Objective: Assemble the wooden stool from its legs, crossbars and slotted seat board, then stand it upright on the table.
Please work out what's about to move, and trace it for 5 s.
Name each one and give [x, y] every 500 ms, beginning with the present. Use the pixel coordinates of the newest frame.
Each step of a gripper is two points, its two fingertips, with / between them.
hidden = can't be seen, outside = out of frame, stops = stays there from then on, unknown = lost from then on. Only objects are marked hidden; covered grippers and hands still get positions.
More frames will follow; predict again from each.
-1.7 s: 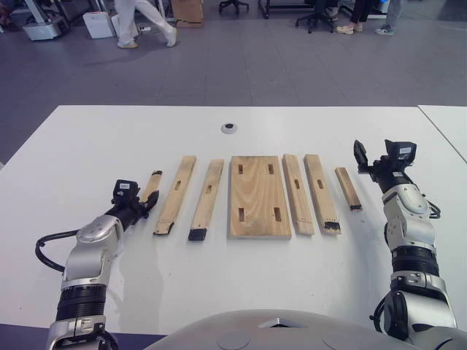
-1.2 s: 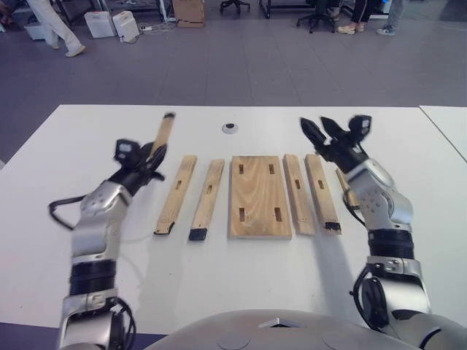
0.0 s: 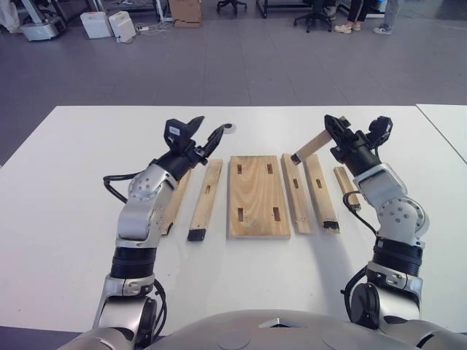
short wooden crossbar: [320, 140] [316, 158] [321, 163] [322, 164] [312, 154] [300, 136] [288, 117] [257, 119] [228, 156] [234, 183] [254, 190]
slotted wooden leg: [298, 193] [301, 192] [308, 190] [311, 189] [300, 177] [283, 158] [266, 139] [234, 138] [203, 169] [199, 181] [214, 181]
slotted wooden leg with black tip: [322, 193] [322, 193] [324, 192] [327, 192] [330, 193] [333, 193] [336, 194] stops
left gripper: [204, 116]/[225, 125] [194, 120]/[214, 128] [189, 125]/[210, 131] [189, 127]/[209, 134] [199, 122]/[218, 126] [216, 112]/[233, 112] [234, 102]/[248, 99] [211, 110]/[224, 104] [179, 146]/[192, 140] [184, 159]/[200, 154] [207, 142]/[229, 141]
right gripper: [325, 115]/[340, 119] [319, 134]/[332, 137] [312, 161]/[325, 160] [303, 182]/[323, 177] [292, 181]/[315, 173] [281, 171]/[302, 159] [270, 160]/[289, 145] [266, 169]/[283, 149] [279, 208]/[291, 186] [276, 224]/[286, 204] [286, 206]/[299, 188]

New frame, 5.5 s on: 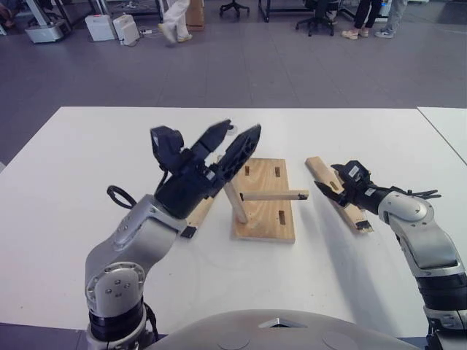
slotted wooden seat board: [263, 199] [263, 199] [263, 199] [263, 199] [263, 199] [264, 198] [269, 196] [277, 190] [280, 190] [279, 188] [278, 186]
short wooden crossbar: [274, 195] [274, 195] [274, 195] [274, 195] [274, 195] [276, 195] [285, 189] [299, 180] [302, 182] [300, 181] [297, 181]
slotted wooden leg: [232, 190] [232, 190] [232, 190] [232, 190] [232, 190] [234, 189] [244, 187] [263, 182] [270, 182] [268, 180] [264, 178]
slotted wooden leg with black tip: [206, 198] [209, 190] [212, 182] [248, 93] [291, 120] [331, 178] [339, 183] [336, 173] [341, 172] [339, 170] [336, 171]
left gripper: [231, 120]/[260, 125] [213, 156]/[237, 160] [196, 191]/[214, 195] [224, 110]/[243, 122] [221, 97]/[243, 115] [196, 96]/[226, 115] [208, 95]/[240, 115] [232, 83]/[267, 106] [246, 101]/[282, 122] [254, 103]/[287, 127] [242, 107]/[271, 130]
right gripper: [314, 181]/[331, 166] [309, 171]/[327, 157] [304, 160]/[323, 149] [291, 52]/[309, 55] [308, 68]/[326, 72] [351, 138]/[368, 142] [353, 143]/[370, 147] [338, 134]/[352, 134] [310, 162]/[336, 155] [323, 132]/[348, 121] [328, 117]/[351, 105]

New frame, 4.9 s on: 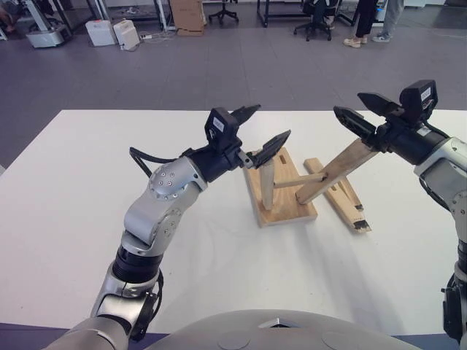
slotted wooden seat board: [278, 186] [277, 185] [260, 216] [259, 206] stops
short wooden crossbar: [299, 181] [288, 182] [239, 211] [221, 163] [241, 154] [258, 143] stops
short wooden crossbar: [350, 188] [350, 188] [350, 188] [350, 188] [353, 190] [351, 189] [350, 189] [353, 191] [356, 190] [326, 136] [296, 81]
slotted wooden leg: [267, 179] [252, 176] [207, 182] [231, 137] [235, 137] [228, 139] stops
slotted wooden leg with black tip: [337, 169] [332, 176] [274, 232] [203, 180] [241, 161] [289, 135] stops
left gripper: [260, 106]/[290, 131] [168, 110]/[195, 126] [201, 210]/[212, 238] [198, 144]/[207, 163] [204, 178]/[217, 202] [214, 159]/[230, 180] [208, 160]/[226, 181] [202, 157]/[221, 179] [208, 151]/[229, 171] [223, 97]/[244, 110] [238, 43]/[258, 49]
right gripper: [333, 107]/[358, 94] [308, 158]/[323, 148] [301, 169]/[316, 154] [318, 194]/[321, 169] [301, 160]/[315, 142] [326, 165]/[344, 154] [343, 185]/[359, 182] [350, 185]/[360, 183] [351, 192]/[364, 190] [318, 145]/[334, 130] [285, 97]/[305, 71]

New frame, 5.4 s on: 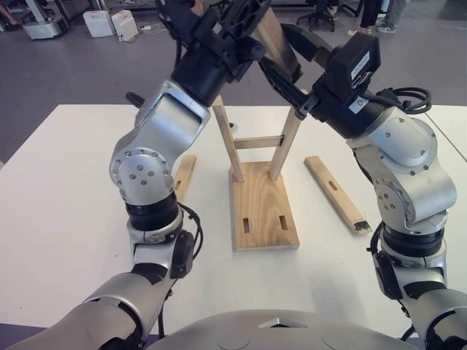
short wooden crossbar: [271, 38] [188, 129] [154, 165] [157, 170] [161, 171] [163, 173] [163, 175] [176, 125] [203, 26] [243, 70] [305, 182]
slotted wooden leg with black tip: [175, 195] [175, 195] [175, 195] [175, 195] [167, 198] [170, 199] [170, 200] [190, 151] [239, 60] [277, 93] [332, 192]
left gripper: [250, 0]/[270, 0] [173, 108]/[187, 105] [141, 151]/[152, 146] [144, 156]/[155, 152] [154, 157]/[166, 155] [162, 182]/[175, 179] [158, 193]/[173, 198] [172, 157]/[193, 166] [211, 75]/[238, 89] [226, 110]/[249, 129] [220, 186]/[242, 215]
right gripper: [258, 58]/[281, 24] [321, 116]/[342, 103] [341, 141]/[360, 136] [337, 147]/[356, 141] [335, 147]/[353, 141] [333, 147]/[352, 141] [333, 145]/[351, 138] [306, 95]/[326, 90] [256, 1]/[278, 1] [290, 36]/[310, 37] [346, 153]/[362, 158]

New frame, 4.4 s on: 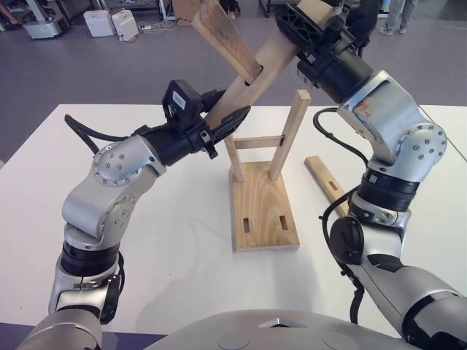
slotted wooden seat board: [263, 206] [263, 206] [266, 202] [276, 195] [277, 194] [277, 194] [277, 194] [277, 194] [277, 194] [275, 194] [260, 191]
short wooden crossbar: [258, 143] [258, 143] [258, 140] [264, 134] [265, 133] [265, 133] [265, 133] [265, 133] [265, 133] [264, 133] [259, 131]
short wooden crossbar: [228, 42] [304, 183] [306, 181] [294, 184] [298, 183] [298, 183] [298, 183] [298, 183] [298, 183] [294, 183] [264, 180]
slotted wooden leg: [228, 139] [228, 139] [229, 138] [237, 135] [237, 134] [237, 134] [237, 134] [237, 134] [237, 134] [236, 133] [231, 127]
slotted wooden leg with black tip: [289, 135] [289, 135] [286, 132] [290, 124] [291, 122] [291, 122] [291, 122] [291, 122] [291, 122] [291, 123] [287, 125]
slotted wooden leg with black tip: [264, 68] [329, 194] [339, 182] [335, 172] [339, 171] [339, 171] [339, 171] [339, 171] [339, 171] [335, 171] [304, 176]
slotted wooden leg with black tip: [337, 194] [337, 194] [337, 194] [337, 194] [337, 194] [333, 183] [322, 119] [311, 55] [284, 36] [203, 173] [199, 171]
left gripper: [227, 90]/[251, 107] [221, 187]/[242, 216] [218, 185]/[240, 213] [219, 181]/[241, 208] [217, 179]/[239, 206] [217, 175]/[239, 201] outside outside outside [190, 147]/[204, 143] [185, 148]/[198, 143]
right gripper: [277, 7]/[298, 7] [344, 155]/[360, 160] [347, 146]/[363, 150] [339, 129]/[358, 127] [376, 107]/[409, 103] [333, 201]/[353, 193] [325, 140]/[351, 124] [318, 79]/[348, 55] [313, 61]/[344, 33] [317, 195]/[331, 176] [290, 206]/[302, 186]

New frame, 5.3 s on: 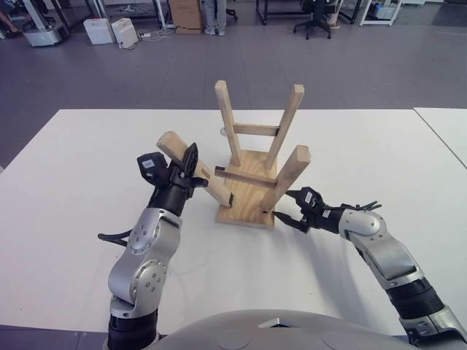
slotted wooden seat board: [250, 189] [252, 189] [255, 187] [259, 187] [260, 189] [260, 190] [258, 189] [258, 189] [255, 188] stops
short wooden crossbar: [256, 130] [258, 130] [263, 129] [267, 128] [268, 129] [268, 130] [263, 129] [256, 129] [253, 128] [254, 126] [257, 125]
short wooden crossbar: [246, 178] [249, 179] [252, 177] [258, 176] [260, 178] [260, 179] [261, 179] [264, 180] [259, 178] [256, 178] [260, 179]
slotted wooden leg: [228, 122] [231, 123] [236, 121] [239, 120] [240, 122] [240, 123] [235, 123] [228, 125] [225, 124] [226, 121] [229, 120]
slotted wooden leg with black tip: [285, 126] [287, 127] [293, 127] [296, 125] [296, 126] [296, 127] [292, 126] [284, 123] [282, 122] [283, 120] [286, 120]
slotted wooden leg with black tip: [286, 179] [290, 179] [293, 179] [300, 178] [302, 179] [301, 178] [303, 177] [306, 175] [299, 174] [297, 174] [301, 174]
slotted wooden leg with black tip: [196, 169] [207, 168] [212, 166] [219, 166] [223, 167] [223, 167] [225, 167] [229, 171] [221, 170] [218, 170] [222, 171]
left gripper: [181, 148]/[195, 143] [200, 156]/[218, 154] [203, 146]/[223, 144] [198, 112]/[225, 109] [219, 131]/[243, 130] [226, 150]/[251, 156] [228, 144]/[254, 152] [222, 142]/[253, 154] [185, 57]/[220, 62] [185, 33]/[214, 39] [220, 87]/[236, 104]
right gripper: [273, 212]/[285, 192] [274, 213]/[287, 192] [284, 191]/[303, 173] [341, 86]/[375, 74] [297, 110]/[325, 97] [290, 112]/[319, 94] [292, 111]/[320, 91] [293, 109]/[320, 87] [297, 83]/[326, 59] [302, 80]/[330, 60] [305, 102]/[327, 90]

